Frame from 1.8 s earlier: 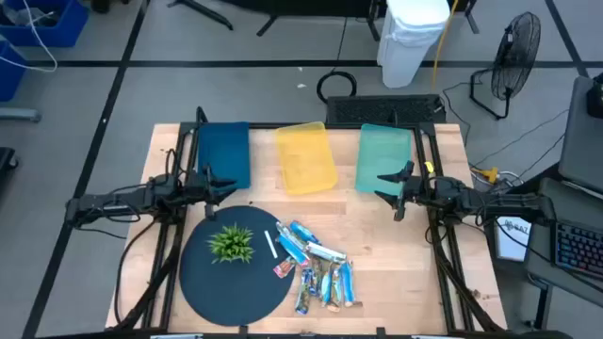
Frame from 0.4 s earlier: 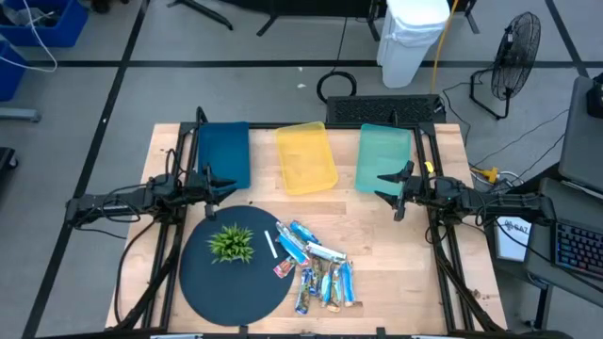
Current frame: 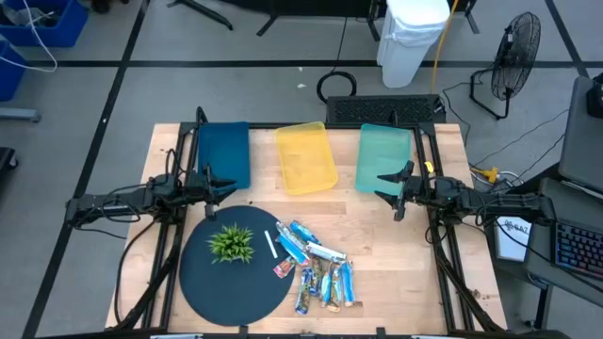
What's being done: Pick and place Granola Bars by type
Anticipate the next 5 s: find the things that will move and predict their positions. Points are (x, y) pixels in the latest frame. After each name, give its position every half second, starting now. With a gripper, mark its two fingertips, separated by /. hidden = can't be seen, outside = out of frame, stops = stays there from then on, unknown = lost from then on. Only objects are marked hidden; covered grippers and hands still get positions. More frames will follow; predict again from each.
robot's right gripper: (374, 192)/(377, 179) (374, 192)/(377, 179) (374, 192)/(377, 179) (374, 192)/(377, 179) (374, 192)/(377, 179) (374, 192)/(377, 179) (374, 192)/(377, 179) (375, 188)/(378, 177) (379, 174)/(385, 165) (367, 197)/(367, 188) (335, 236)/(335, 225)

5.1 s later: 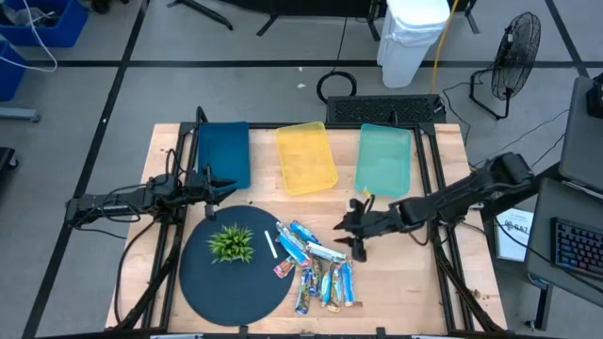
white and silver granola bar: (326, 252) (326, 252) (326, 252) (326, 252) (326, 251) (327, 249) (332, 238) (332, 214) (334, 188) (315, 174) (311, 173)
robot's left gripper: (237, 182)/(238, 189) (237, 182)/(238, 189) (237, 182)/(238, 189) (237, 182)/(238, 189) (237, 182)/(238, 189) (237, 182)/(238, 189) (237, 182)/(238, 189) (236, 180)/(237, 187) (234, 177)/(235, 184) (245, 167)/(247, 173) (292, 160)/(297, 178)
robot's right gripper: (333, 240)/(333, 229) (323, 260)/(323, 248) (324, 251)/(325, 241) (325, 252)/(327, 242) (328, 249)/(328, 249) (329, 246)/(329, 246) (338, 236)/(338, 236) (334, 212)/(334, 212) (334, 185)/(334, 185) (314, 172)/(314, 172) (311, 170)/(311, 170)

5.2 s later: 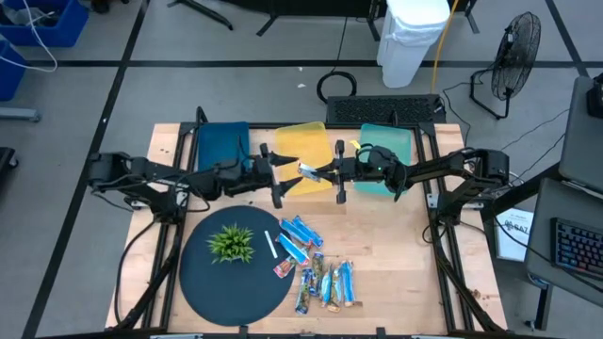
white and silver granola bar: (310, 172) (310, 172) (309, 173) (302, 173) (268, 166) (227, 150) (216, 149) (214, 163) (214, 169) stops
robot's left gripper: (299, 159)/(304, 177) (301, 159)/(306, 174) (304, 170)/(305, 171) (301, 167)/(301, 168) (264, 161)/(264, 162) (218, 143)/(218, 143) (203, 136)/(203, 136) (213, 156)/(214, 156) (214, 160)/(216, 161) (212, 159)/(216, 161) (207, 155)/(214, 157)
robot's right gripper: (311, 170)/(311, 170) (311, 170)/(311, 170) (311, 170)/(311, 170) (312, 176)/(312, 165) (342, 183)/(342, 167) (361, 182)/(363, 168) stops

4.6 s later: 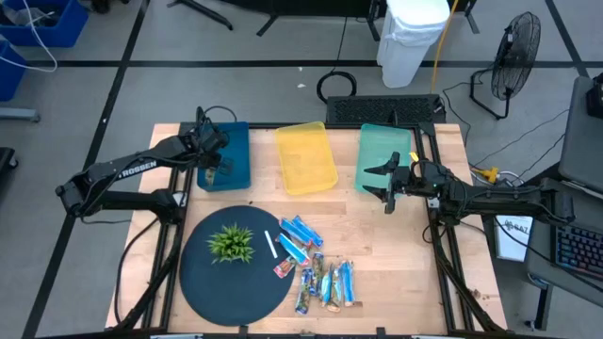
blue wrapped granola bar: (347, 283) (347, 283) (347, 283) (347, 283) (347, 283) (347, 283) (347, 283) (345, 282) (346, 291) (348, 300) (348, 300)
robot's left gripper: (210, 158)/(215, 159) (205, 153)/(214, 156) (207, 151)/(223, 158) (259, 157)/(264, 174) (258, 188)/(258, 206) stops
robot's right gripper: (363, 183)/(365, 169) (363, 183)/(365, 169) (363, 183)/(365, 169) (362, 184)/(365, 170) (364, 202)/(362, 189) (362, 240)/(358, 225) (355, 264)/(351, 249) (347, 273)/(344, 258) (343, 266)/(342, 258) (350, 290)/(347, 284) (350, 298)/(345, 290)

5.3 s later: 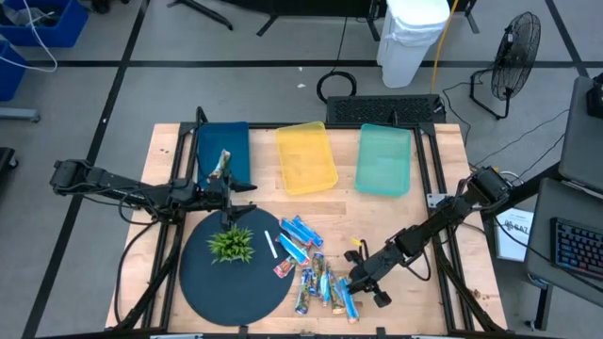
blue wrapped granola bar: (348, 300) (343, 277) (339, 258) (337, 254) (336, 251) (338, 244) (332, 231) (325, 214) (322, 198) (321, 182) (323, 171)
robot's left gripper: (258, 188)/(258, 206) (258, 188)/(258, 206) (258, 188)/(258, 206) (258, 189)/(258, 207) (258, 190)/(259, 208) (258, 190)/(259, 208) (258, 190)/(259, 208) (256, 181)/(259, 198) (260, 178)/(263, 193) (293, 178)/(298, 194) (318, 171)/(323, 185)
robot's right gripper: (349, 294)/(348, 293) (344, 280)/(344, 280) (338, 243)/(338, 242) (336, 243)/(336, 234) (335, 243)/(335, 230) (335, 236)/(335, 236) (329, 227)/(329, 227) (317, 202)/(317, 202) (315, 172)/(315, 172) (315, 165)/(315, 165) (323, 147)/(323, 147)

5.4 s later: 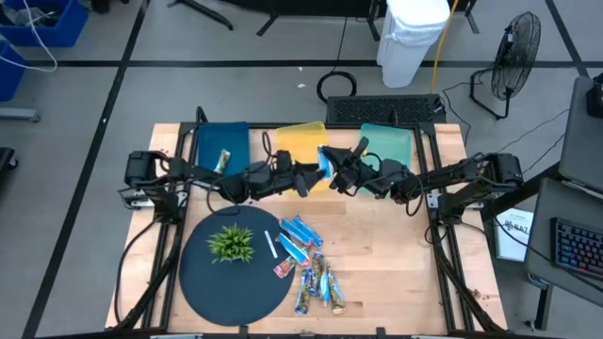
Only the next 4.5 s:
blue wrapped granola bar: (324, 163) (324, 163) (324, 163) (325, 165) (325, 167) (322, 166) (305, 153) (284, 150) (262, 153) (239, 156)
robot's left gripper: (321, 165)/(327, 171) (324, 170)/(328, 175) (325, 171)/(327, 174) (326, 171)/(327, 171) (327, 174)/(327, 174) (324, 164)/(324, 164) (307, 151)/(307, 152) (289, 155)/(289, 155) (264, 155)/(264, 155) (236, 159)/(236, 159)
robot's right gripper: (323, 146)/(323, 146) (323, 146)/(323, 146) (323, 146)/(323, 146) (322, 148)/(322, 148) (322, 155)/(328, 145) (328, 168)/(339, 154) (346, 179)/(357, 164) (361, 186)/(368, 169) (364, 187)/(367, 171) (372, 190)/(373, 174)

